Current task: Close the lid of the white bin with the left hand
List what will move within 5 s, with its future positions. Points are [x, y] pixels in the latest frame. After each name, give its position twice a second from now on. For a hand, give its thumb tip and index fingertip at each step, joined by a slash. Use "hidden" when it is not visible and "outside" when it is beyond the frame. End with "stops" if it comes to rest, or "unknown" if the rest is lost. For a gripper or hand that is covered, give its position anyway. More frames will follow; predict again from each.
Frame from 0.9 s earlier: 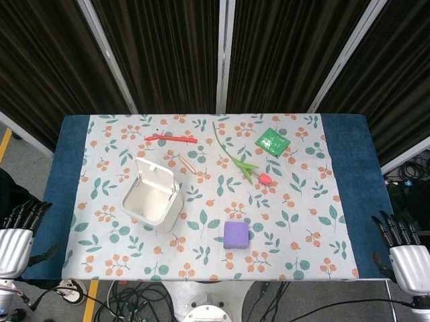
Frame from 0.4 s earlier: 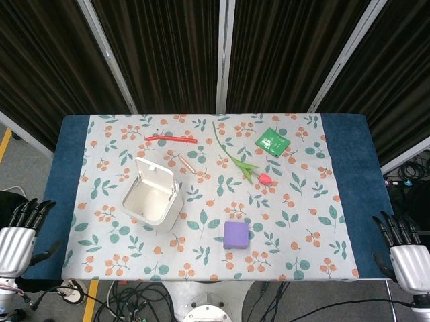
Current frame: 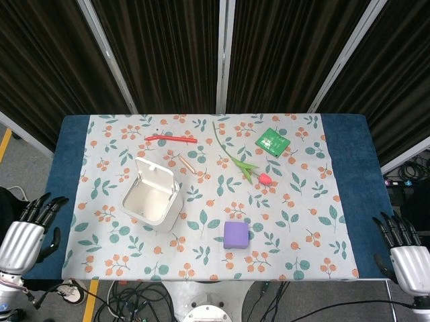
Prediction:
white bin lid: [155, 174] [155, 174] [155, 174] [155, 175] [152, 180] [150, 190] [150, 196] stops
left robot hand: [57, 228]/[68, 199] [88, 211]/[107, 183] [125, 188]/[148, 165] [143, 180]/[165, 160] [139, 188]/[159, 173] [133, 202]/[150, 192] [131, 210]/[145, 202] [132, 212]/[144, 205] [132, 213]/[144, 205] [122, 205]/[135, 198] [62, 234]/[64, 207]

